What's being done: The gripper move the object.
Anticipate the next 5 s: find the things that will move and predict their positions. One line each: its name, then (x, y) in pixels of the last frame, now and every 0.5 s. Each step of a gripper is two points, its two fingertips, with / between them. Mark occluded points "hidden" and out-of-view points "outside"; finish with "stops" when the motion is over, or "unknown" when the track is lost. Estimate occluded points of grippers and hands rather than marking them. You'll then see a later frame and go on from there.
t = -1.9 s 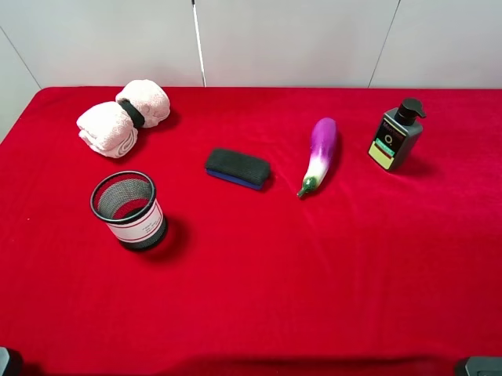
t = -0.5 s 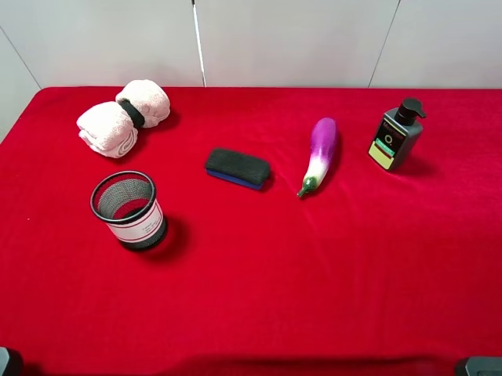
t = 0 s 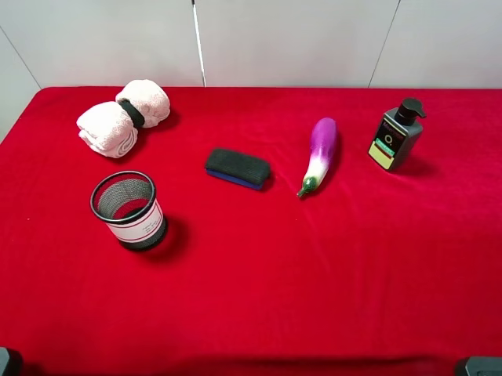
black robot gripper: outside outside (45, 111)/(48, 99) (85, 95)/(86, 84) (125, 102)/(115, 87) (129, 118)/(112, 98) (127, 136)/(104, 111) (128, 152)/(102, 122) (125, 152)/(105, 126) (121, 151)/(108, 131) (114, 148)/(108, 134)

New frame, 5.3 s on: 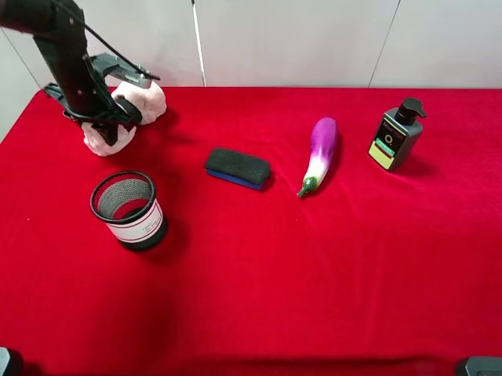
rolled pink towel with black band: (123, 117) (149, 97) (175, 78) (214, 75) (267, 94) (295, 123) (323, 151) (351, 180) (351, 191) (348, 197) (347, 198)
black robot gripper: (111, 146)/(105, 132) (135, 127)/(129, 113) (159, 108)/(154, 94) (193, 107)/(188, 92) (239, 128)/(236, 113) (265, 156)/(261, 139) (290, 183)/(286, 165) (316, 210)/(311, 192) (318, 221)/(313, 202) (316, 227)/(311, 208) (315, 228)/(311, 209)

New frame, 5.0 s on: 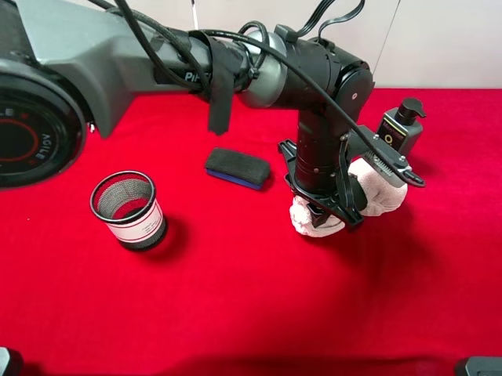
black robot gripper: (315, 228)/(311, 209) (319, 232)/(307, 205) (323, 210)/(301, 175) (326, 181)/(297, 142) (309, 104)/(267, 59) (277, 82)/(231, 37) (196, 148)/(160, 114) (112, 216)/(87, 195) (29, 285)/(14, 276) outside outside

